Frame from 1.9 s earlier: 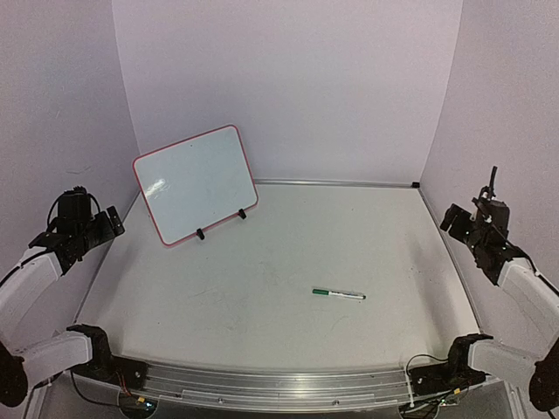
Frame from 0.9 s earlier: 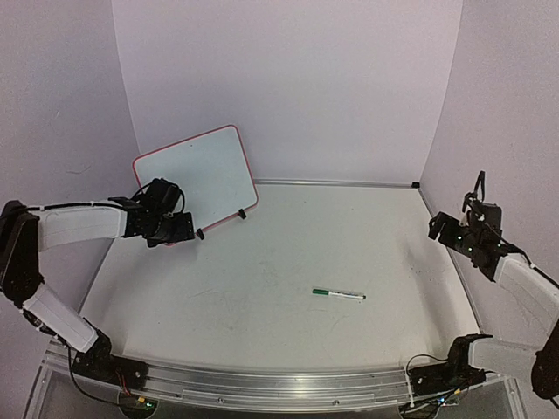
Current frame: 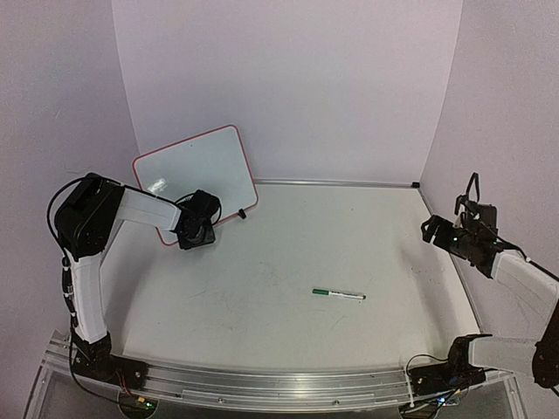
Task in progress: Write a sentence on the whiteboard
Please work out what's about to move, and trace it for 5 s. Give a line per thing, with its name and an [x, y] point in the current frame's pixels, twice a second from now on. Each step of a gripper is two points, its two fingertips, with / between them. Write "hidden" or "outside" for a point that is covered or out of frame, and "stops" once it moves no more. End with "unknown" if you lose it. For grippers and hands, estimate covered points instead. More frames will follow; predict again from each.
red-framed whiteboard: [197, 184] [199, 183] [198, 185] [205, 189] [237, 205] [252, 223] [255, 229] [254, 233] stops
left gripper: [210, 241]/[205, 228] [209, 240]/[204, 227] [207, 243]/[203, 230] [208, 251]/[205, 237] [227, 271]/[226, 256] [240, 295]/[240, 279] [244, 303]/[244, 287] [248, 296]/[248, 281] [245, 282]/[245, 272] [241, 270]/[242, 263] [238, 258]/[239, 253]
right gripper: [424, 239]/[423, 225] [424, 238]/[421, 224] [422, 240]/[418, 226] [417, 244]/[410, 229] [405, 250]/[395, 236] [399, 253]/[388, 238] [399, 253]/[389, 238] [401, 254]/[391, 238] [403, 256]/[392, 242] [396, 267]/[381, 253] [379, 287]/[357, 273]

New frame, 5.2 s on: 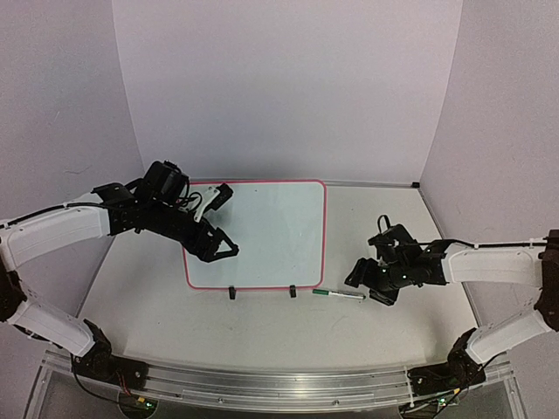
white marker pen: [341, 294] [340, 292] [337, 286] [339, 281] [350, 278] [362, 274] [342, 253] [319, 239] [307, 240] [300, 250] [294, 261]
green marker cap: [321, 292] [321, 291] [321, 290] [327, 290] [342, 290] [358, 291] [336, 273] [312, 261] [295, 261] [279, 267] [269, 275]
left gripper: [237, 253]/[238, 248] [237, 251]/[238, 247] [237, 251]/[238, 247] [241, 252]/[242, 247] [254, 253]/[254, 249] [266, 254]/[266, 250] [293, 263]/[293, 258] [306, 267]/[306, 262] [298, 273]/[298, 268] [277, 280]/[279, 275] [264, 288]/[266, 283]
right gripper: [371, 297]/[346, 282] [361, 296]/[339, 281] [353, 287]/[336, 277] [350, 277]/[340, 272] [358, 270]/[350, 264] [367, 262]/[360, 257] [348, 240]/[344, 233] [326, 226]/[322, 217] [317, 223]/[315, 215] [314, 226]/[313, 221] [305, 238]/[305, 233]

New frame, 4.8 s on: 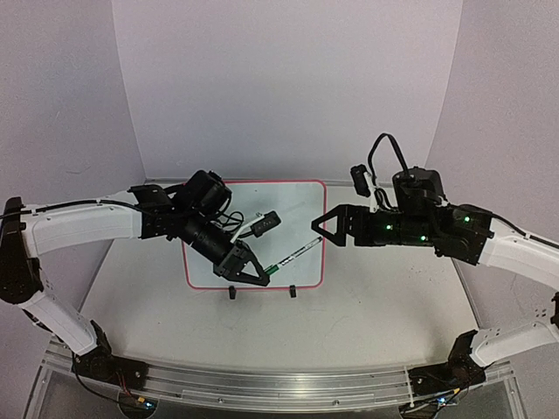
white marker pen: [296, 255] [291, 269] [290, 275] [292, 275] [292, 275] [314, 261] [349, 243] [359, 251] stops
green marker cap: [271, 271] [266, 281] [265, 286] [266, 286] [266, 286] [264, 286] [257, 293] [252, 311] [248, 311] [244, 319] [242, 325]
left gripper: [266, 284]/[268, 278] [261, 294]/[263, 289] [259, 298]/[262, 294] [259, 299]/[262, 294] [260, 299]/[262, 294] [257, 299]/[260, 295] [252, 305]/[255, 301] [248, 322]/[251, 317] [249, 324]/[251, 318] [254, 326]/[256, 320] [253, 319]/[255, 312]
right gripper: [313, 228]/[313, 223] [295, 253]/[294, 248] [284, 271]/[283, 266] [282, 279]/[280, 275] [283, 281]/[281, 276] [307, 266]/[306, 262] [345, 247]/[344, 242] [354, 254]/[353, 250] stops

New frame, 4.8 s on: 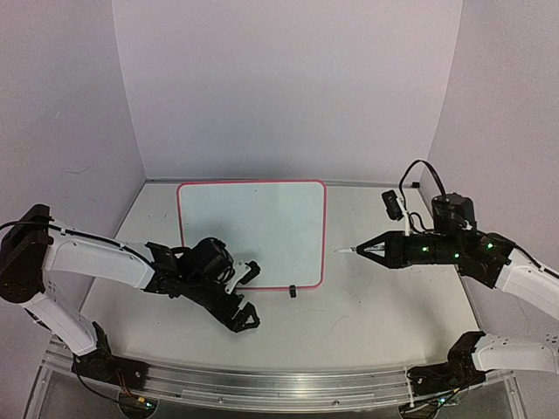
white marker pen: [362, 250] [360, 248] [358, 247] [349, 250] [337, 254] [330, 257] [326, 259] [319, 267] [309, 266] [292, 252] [264, 238]
left gripper: [257, 327]/[259, 320] [247, 306]/[249, 300] [238, 284]/[239, 279] [201, 236]/[202, 231] [184, 206]/[184, 201] [182, 201]/[182, 197] [184, 206]/[184, 201] [180, 218]/[180, 213] [179, 221]/[179, 216] [180, 210]/[180, 206] [181, 203]/[181, 198]
right gripper: [357, 252]/[356, 248] [355, 251]/[354, 247] [352, 250]/[352, 246] [344, 252]/[344, 248] [333, 257]/[332, 253] [326, 260]/[325, 255] [321, 261]/[320, 257] [314, 270]/[313, 266] [304, 269]/[304, 264] [287, 255]/[286, 251] [259, 241]/[258, 236]

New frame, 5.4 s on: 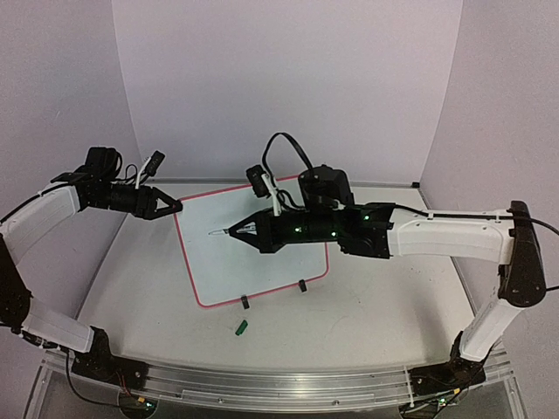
white marker pen: [236, 230] [218, 217] [207, 211] [202, 210] [202, 213] [205, 227] [209, 227] [211, 223] [216, 229] [216, 227] [215, 216]
right gripper: [230, 234]/[229, 230] [211, 220]/[211, 216] [201, 214]/[201, 210] [196, 214]/[196, 209] [197, 216]/[197, 211] [201, 231]/[200, 226] [204, 231]/[204, 226] [206, 227]/[206, 222] [211, 232]/[211, 228] [211, 230]/[211, 226] [211, 218]/[211, 214]

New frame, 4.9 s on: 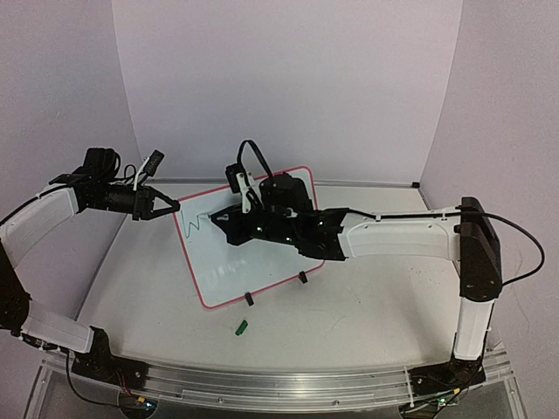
white marker pen: [215, 216] [217, 209] [224, 193] [226, 206] [228, 215] [225, 218] [224, 224] [224, 229] [224, 227] [223, 220] [223, 219]
right gripper: [211, 219]/[211, 215] [212, 212]/[212, 207] [218, 196]/[218, 191] [220, 209]/[220, 205] [222, 219]/[222, 214] [220, 221]/[220, 216] [220, 227]/[219, 223] [219, 233]/[218, 228] [219, 230]/[219, 225] [219, 222]/[219, 218] [218, 222]/[218, 217]

